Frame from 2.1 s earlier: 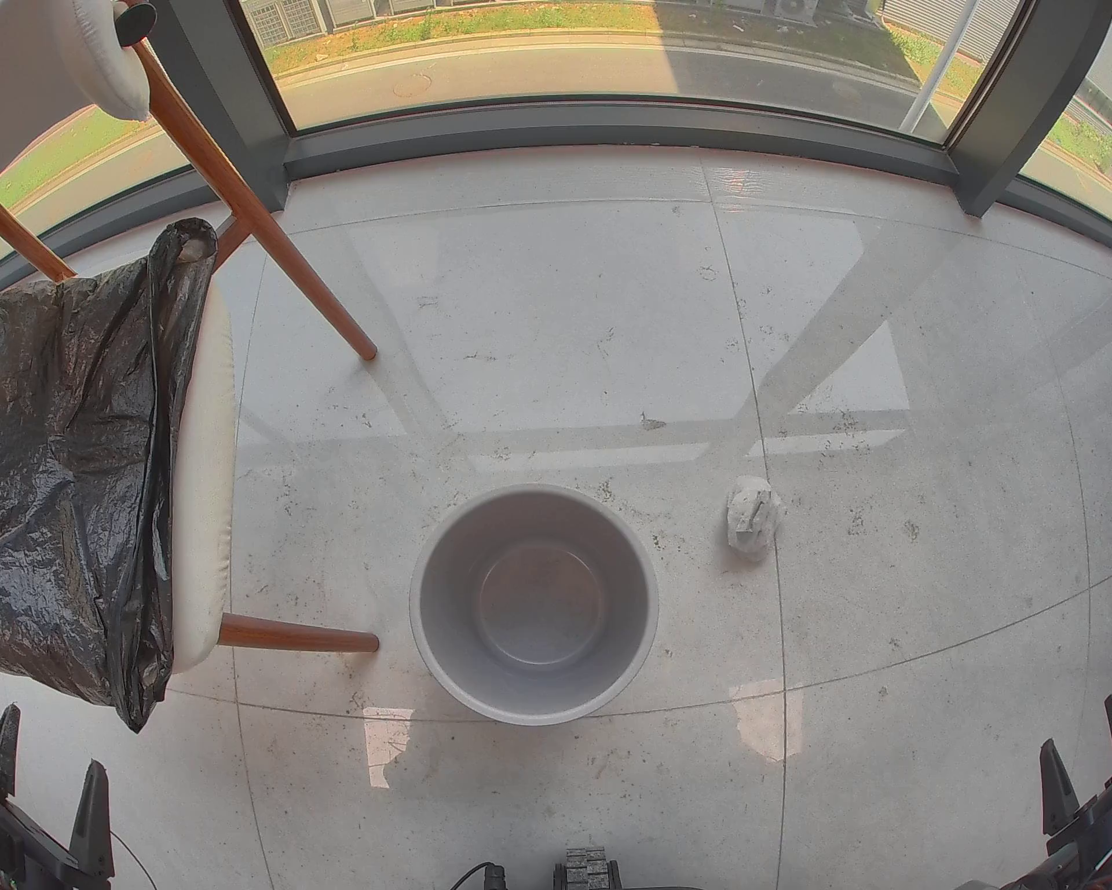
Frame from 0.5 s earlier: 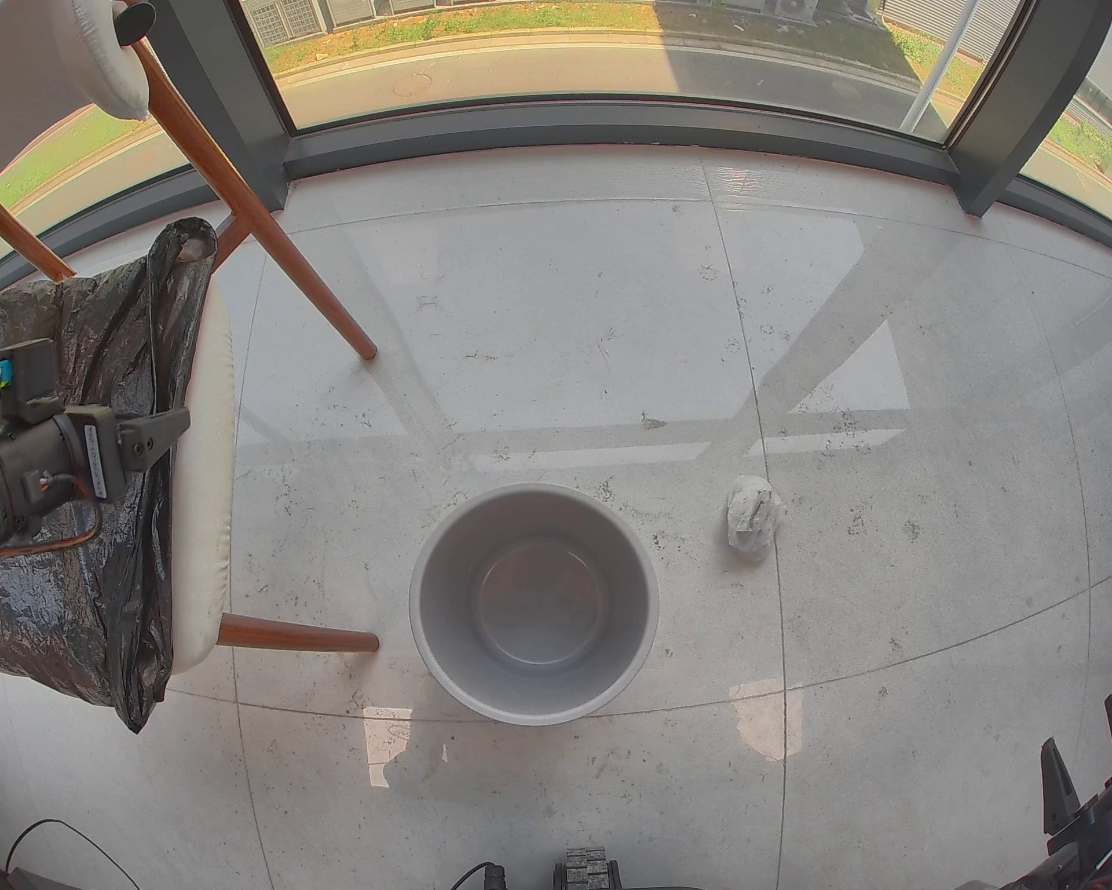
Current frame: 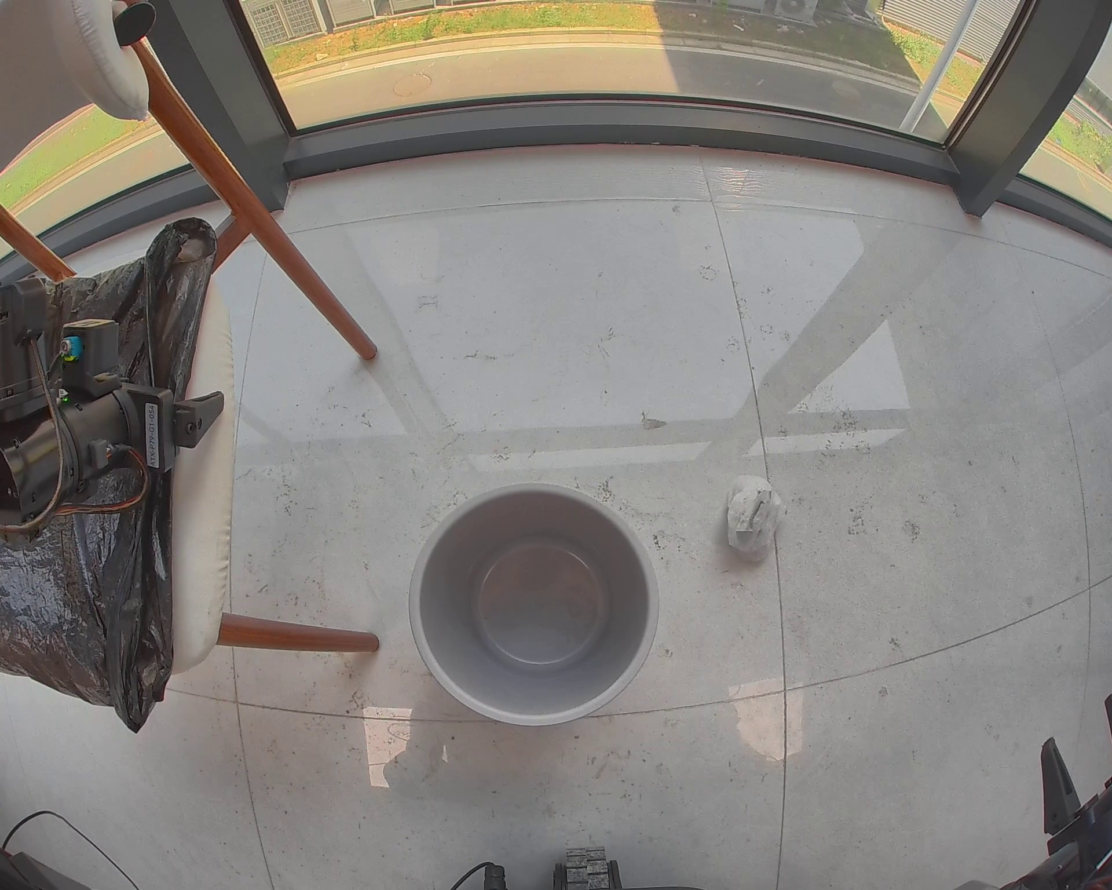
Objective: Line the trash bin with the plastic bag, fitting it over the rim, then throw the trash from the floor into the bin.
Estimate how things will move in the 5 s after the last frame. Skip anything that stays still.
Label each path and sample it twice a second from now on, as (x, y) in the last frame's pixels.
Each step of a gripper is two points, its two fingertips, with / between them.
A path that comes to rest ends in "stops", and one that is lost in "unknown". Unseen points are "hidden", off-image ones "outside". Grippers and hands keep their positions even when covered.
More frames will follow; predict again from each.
black plastic bag: (87, 473) (83, 475) (88, 480) (101, 468) (118, 443) (235, 422) (495, 448) (581, 546) (536, 557) (503, 480) (492, 497)
robot's left gripper: (124, 389)/(214, 401) (158, 396)/(167, 397) (166, 409)/(173, 409) (171, 411)/(174, 408) (126, 402)/(120, 393) (41, 600)/(21, 593) (298, 829)/(272, 836) (506, 680)/(502, 680) (442, 576)/(439, 579) (412, 544)/(409, 548) (390, 617)/(390, 621)

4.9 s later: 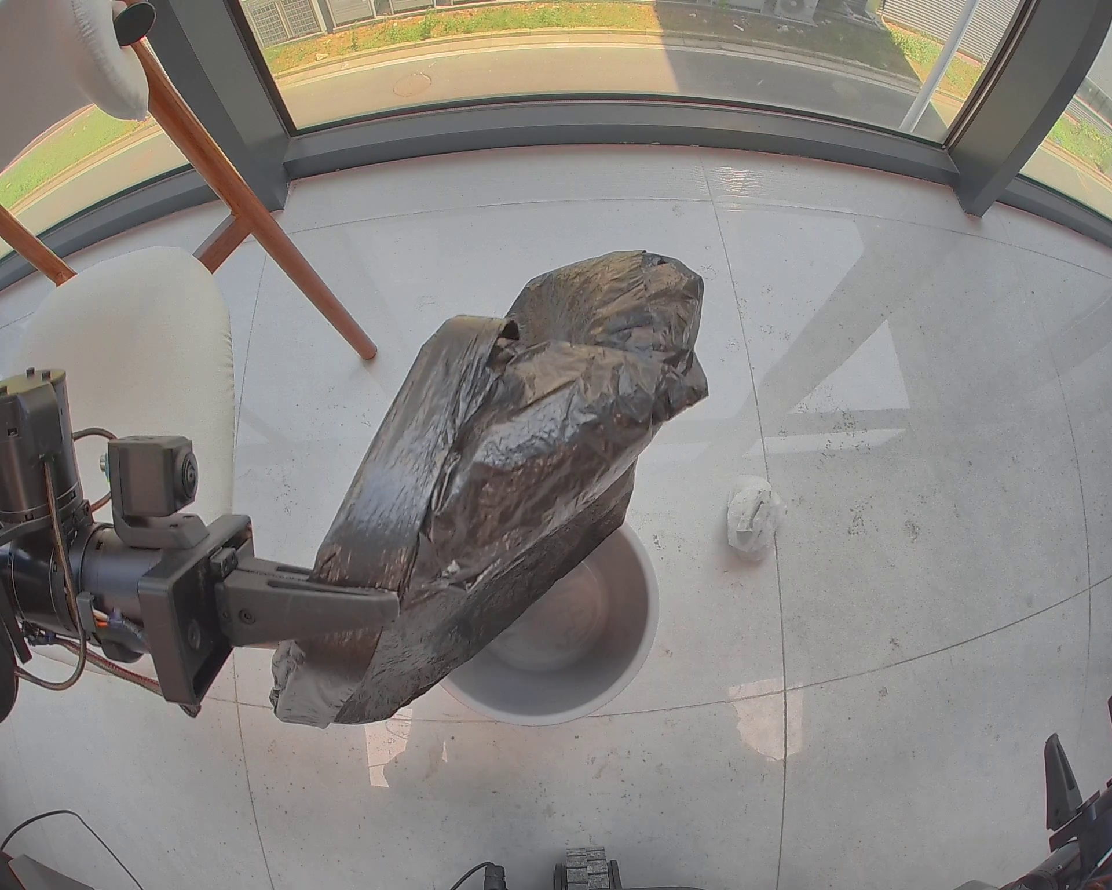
black plastic bag: (499, 487) (465, 540) (460, 567) (465, 564) (466, 568) (458, 583) (451, 593) (445, 603) (452, 607) (443, 633) (436, 634)
robot's left gripper: (395, 592)/(395, 596) (353, 668)/(352, 673) (330, 662)/(329, 668) (354, 662)/(356, 668) (372, 678)/(374, 684) (367, 657)/(370, 662) (354, 600)/(357, 605) (353, 599)/(357, 603) (363, 648)/(367, 653) (363, 684)/(366, 690) (360, 596)/(364, 601)
robot's right gripper: (1052, 740)/(1110, 704) (1108, 669)/outside (1020, 480)/(1033, 489) (792, 343)/(798, 347) (639, 336)/(642, 337) (581, 491)/(584, 490) (535, 637)/(538, 635) (605, 600)/(607, 598) (678, 465)/(680, 464) (559, 562)/(562, 561) (553, 653)/(556, 652)

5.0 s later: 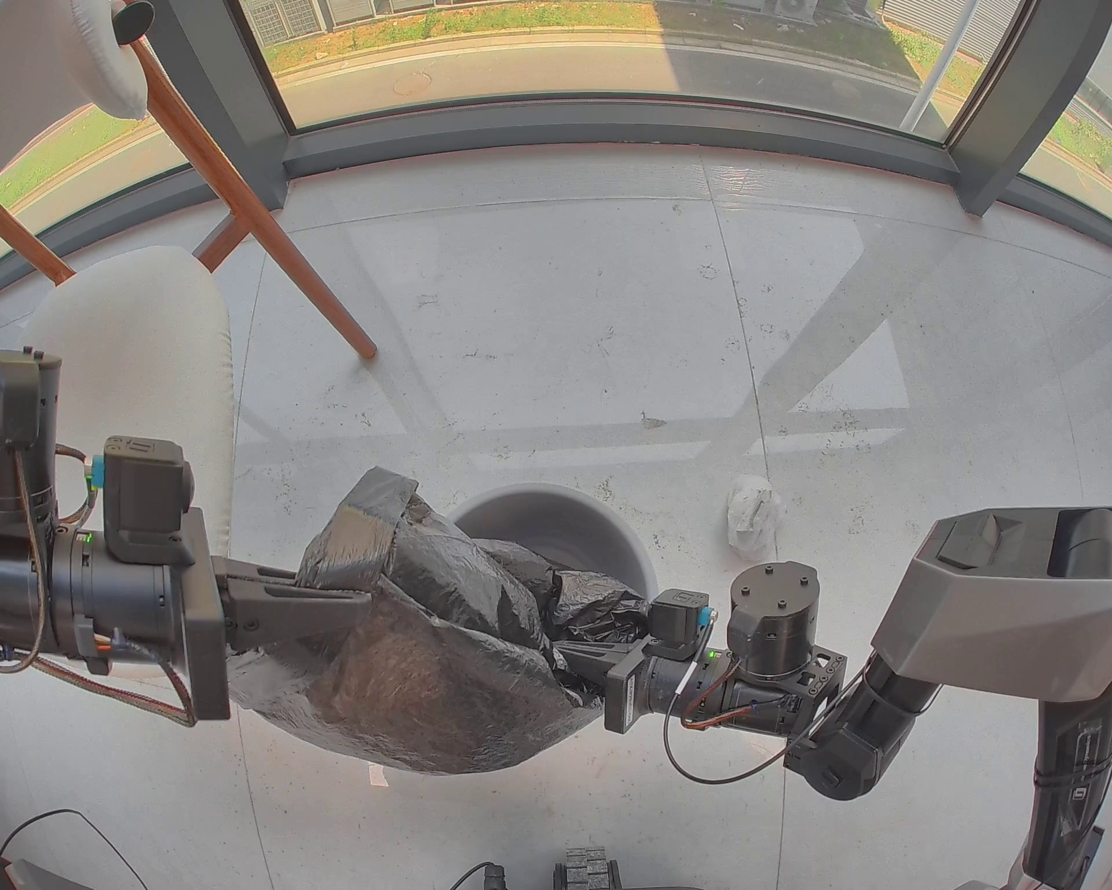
black plastic bag: (436, 634) (440, 598) (451, 591) (463, 584) (477, 602) (491, 627) (505, 652) (510, 658) (519, 662) (532, 668) (539, 671)
robot's left gripper: (360, 596)/(364, 601) (367, 554)/(372, 558) (367, 576)/(371, 582) (450, 565)/(455, 573) (571, 693)/(575, 701) (542, 706)/(546, 714) (565, 752)/(567, 760) (568, 757)/(571, 764) (579, 750)/(581, 757) stops
robot's right gripper: (553, 653)/(556, 652) (627, 536)/(630, 535) (764, 417)/(767, 417) (790, 454)/(792, 454) (793, 452)/(795, 452) (762, 501)/(764, 501) (693, 559)/(723, 555) (635, 617)/(706, 602) (636, 671)/(707, 654) (663, 717)/(732, 695) (685, 733)/(753, 724)

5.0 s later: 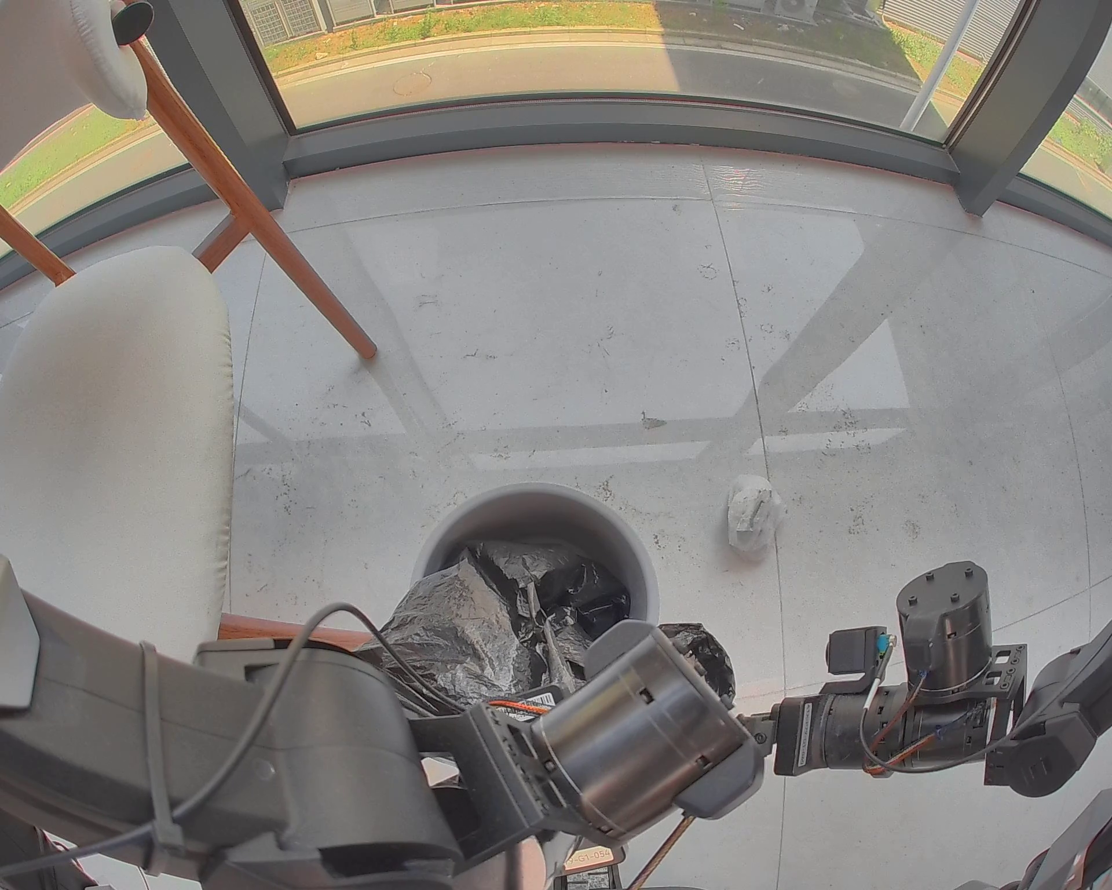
black plastic bag: (539, 671) (533, 662) (532, 661) (542, 653) (553, 646) (562, 643) (565, 646) (566, 643) stops
robot's left gripper: (576, 752)/(579, 759) (575, 749)/(578, 756) (572, 743)/(575, 750) (569, 722)/(587, 757) (530, 675)/(614, 780) (457, 562)/(551, 643) (534, 646)/(610, 731) (555, 662)/(624, 743) (491, 588)/(570, 658) (451, 506)/(540, 572) (513, 601)/(628, 640)
robot's right gripper: (685, 733)/(753, 724) (642, 703)/(715, 713) (661, 696)/(665, 697) (653, 645)/(656, 645) (674, 627)/(677, 626) (682, 639)/(685, 639) (687, 637)/(690, 636) (700, 622)/(703, 622) (706, 613)/(710, 612) (712, 629)/(715, 629) (715, 612)/(718, 611)

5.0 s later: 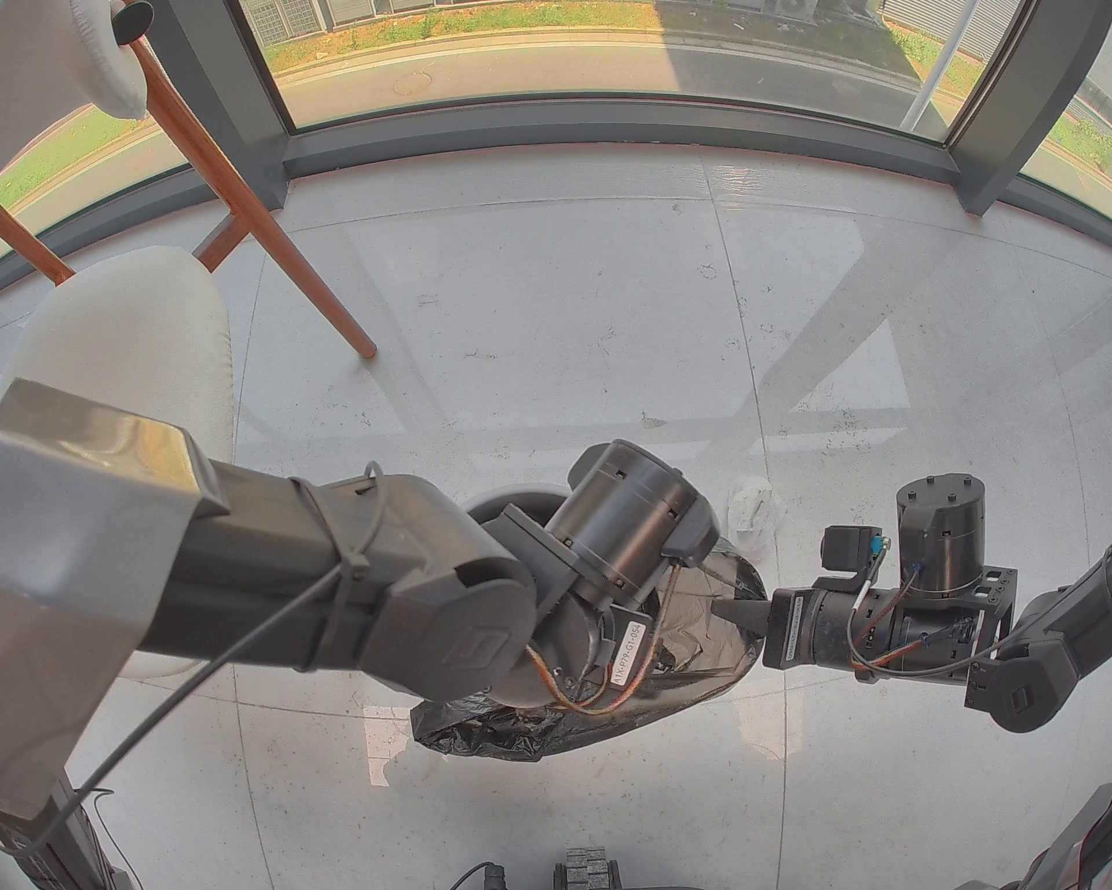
black plastic bag: (568, 634) (571, 634) (572, 634) (572, 633) (570, 625) (565, 611) (556, 548) (568, 551) (565, 554) stops
robot's left gripper: (513, 601)/(628, 640) (576, 589)/(692, 588) (575, 575)/(685, 568) (616, 591)/(651, 589) (578, 545)/(583, 545) (520, 469)/(525, 469) (526, 400)/(532, 400) (534, 423)/(540, 423) stops
robot's right gripper: (715, 612)/(718, 611) (717, 600)/(720, 600) (720, 610)/(723, 609) (721, 609)/(724, 609) (728, 609)/(732, 609) (725, 613)/(728, 612) (675, 485)/(678, 485) (702, 486)/(711, 484) (668, 618)/(728, 596) (629, 612)/(692, 594) (643, 582)/(645, 582)

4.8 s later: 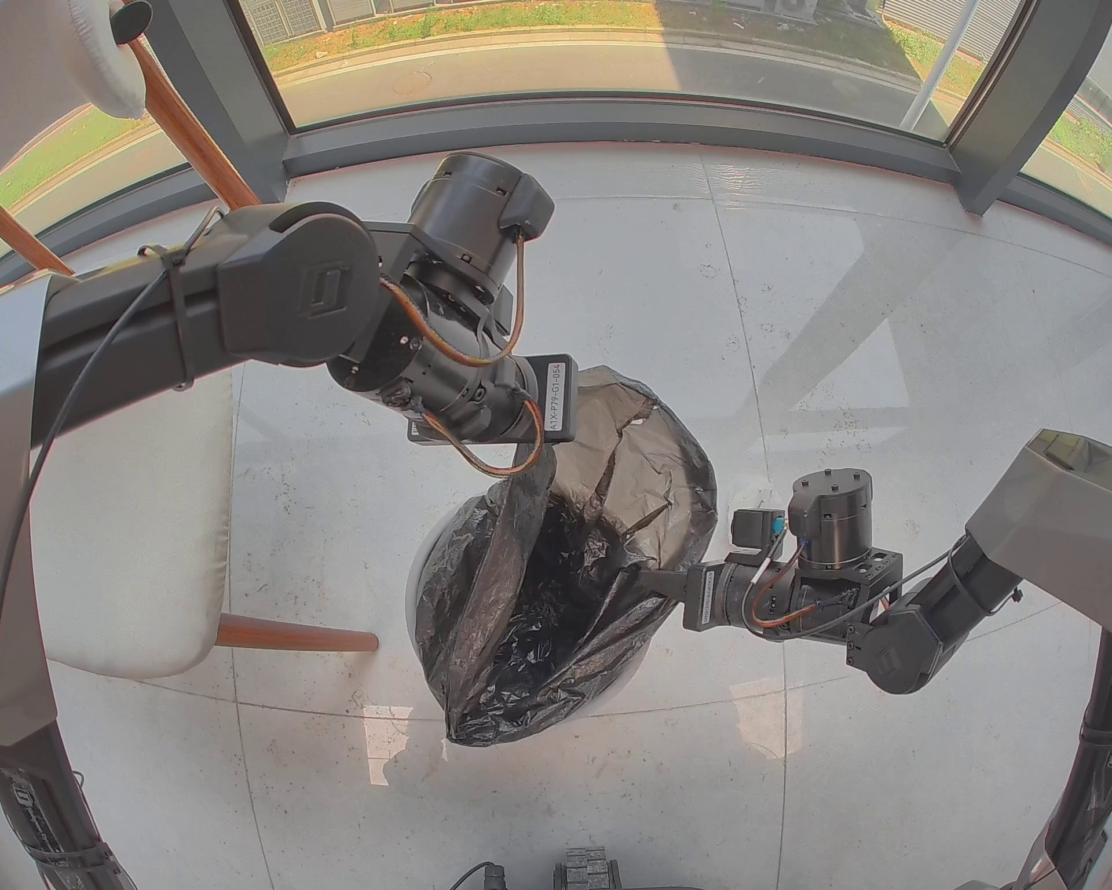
black plastic bag: (561, 554) (551, 551) (558, 554) (559, 553) (563, 553) (561, 558) (542, 579) (523, 601) (533, 606) stops
robot's left gripper: (529, 429)/(535, 429) (495, 427)/(503, 427) (429, 492)/(542, 499) (452, 530)/(560, 540) (504, 549)/(510, 550) (410, 515)/(414, 516) (363, 581)/(367, 582) (372, 581)/(376, 582) (342, 584)/(418, 606) (336, 547)/(440, 573) (332, 496)/(457, 532)
robot's right gripper: (642, 581)/(655, 579) (635, 573)/(638, 573) (632, 566)/(635, 565) (633, 557)/(636, 557) (641, 560)/(644, 559) (675, 598)/(678, 598) (681, 636)/(684, 635) (653, 653)/(716, 627) (702, 650)/(764, 630) (762, 587)/(825, 582) (744, 539)/(809, 544)

